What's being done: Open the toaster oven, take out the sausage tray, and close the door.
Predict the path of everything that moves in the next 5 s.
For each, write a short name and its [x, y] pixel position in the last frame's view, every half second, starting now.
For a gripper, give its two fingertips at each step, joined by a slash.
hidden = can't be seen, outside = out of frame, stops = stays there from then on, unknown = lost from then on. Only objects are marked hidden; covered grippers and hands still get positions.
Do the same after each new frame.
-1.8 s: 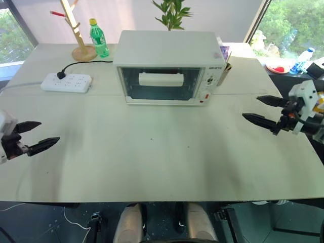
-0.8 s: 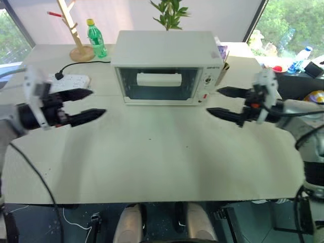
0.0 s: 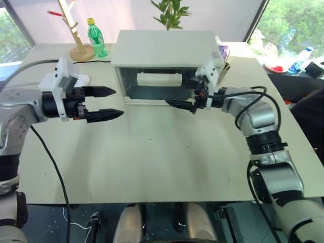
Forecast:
glass oven door with white handle: [159, 85] [159, 94] [159, 99] [160, 102] [159, 108] [159, 119] [158, 122] [157, 123] stops
ridged metal baking tray: hidden [159, 76] [159, 76] [159, 76] [159, 76] [159, 76] [158, 77] [156, 77] [156, 77] [155, 77] [153, 77]
left gripper: [116, 92]/[125, 112] [120, 76]/[128, 92] [122, 84]/[127, 89] [127, 94]/[130, 93] [130, 100]/[133, 100] [132, 118]/[135, 118] [125, 106]/[133, 113] [119, 97]/[130, 108] [117, 96]/[129, 107] [116, 95]/[128, 107] [118, 93]/[130, 106]
right gripper: [177, 83]/[165, 101] [173, 97]/[160, 116] [171, 105]/[158, 125] [179, 109]/[166, 128] [204, 121]/[193, 140] [225, 117]/[214, 136] [207, 100]/[194, 120] [182, 90]/[166, 107] [163, 83]/[157, 95] [149, 78]/[150, 87] [149, 81]/[150, 86]

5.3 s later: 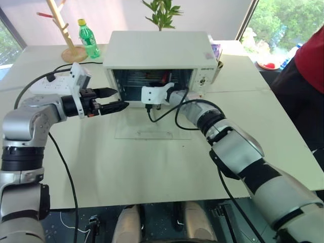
ridged metal baking tray: [151, 77] [150, 77] [149, 81] [154, 90] [158, 95] [159, 105] [156, 117] [153, 127] [153, 128] [152, 128] [126, 135]
red sausage: [166, 76] [165, 76] [164, 80] [169, 90] [173, 95] [176, 102] [174, 110] [173, 116] [175, 118] [176, 120] [150, 122]
left gripper: [118, 91]/[130, 104] [118, 84]/[129, 96] [120, 82]/[130, 95] [122, 83]/[132, 96] [123, 85]/[132, 97] [122, 85]/[132, 97] [125, 110]/[132, 115] [128, 130]/[132, 129] [133, 132]/[137, 131] [139, 134]/[141, 132] [116, 143]/[118, 141]
right gripper: [148, 84]/[149, 86] [148, 85]/[148, 87] [146, 91]/[147, 93] [148, 101]/[150, 104] [154, 108]/[155, 110] [157, 118]/[159, 121] [160, 130]/[162, 133] [162, 139]/[164, 143] [163, 136]/[165, 145] [163, 133]/[166, 147] [186, 126]/[184, 138]

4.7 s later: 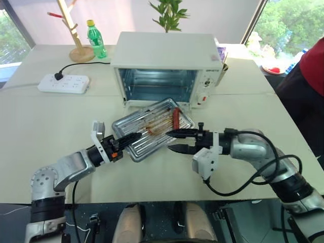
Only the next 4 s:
glass oven door with white handle: [156, 122] [158, 122] [158, 122] [160, 108] [161, 86] [160, 86] [162, 86] [159, 87] [156, 86]
ridged metal baking tray: [153, 129] [108, 138] [72, 138] [57, 134] [79, 139] [128, 146] [159, 144] [162, 142] [160, 141]
red sausage: [176, 121] [133, 122] [96, 118] [80, 114] [104, 120] [154, 136] [182, 145] [183, 144] [180, 143]
left gripper: [140, 136]/[142, 134] [100, 148]/[102, 146] [67, 152]/[69, 149] [54, 150]/[55, 147] [74, 151]/[75, 148] [115, 152]/[118, 150] [143, 145]/[145, 145] [142, 140]/[145, 139] [108, 130]/[114, 140]
right gripper: [165, 134]/[167, 147] [200, 121]/[196, 133] [203, 121]/[197, 132] [193, 117]/[187, 127] [196, 110]/[190, 120] [211, 129]/[206, 140] [225, 139]/[220, 151] [227, 138]/[220, 150] [222, 134]/[217, 146]

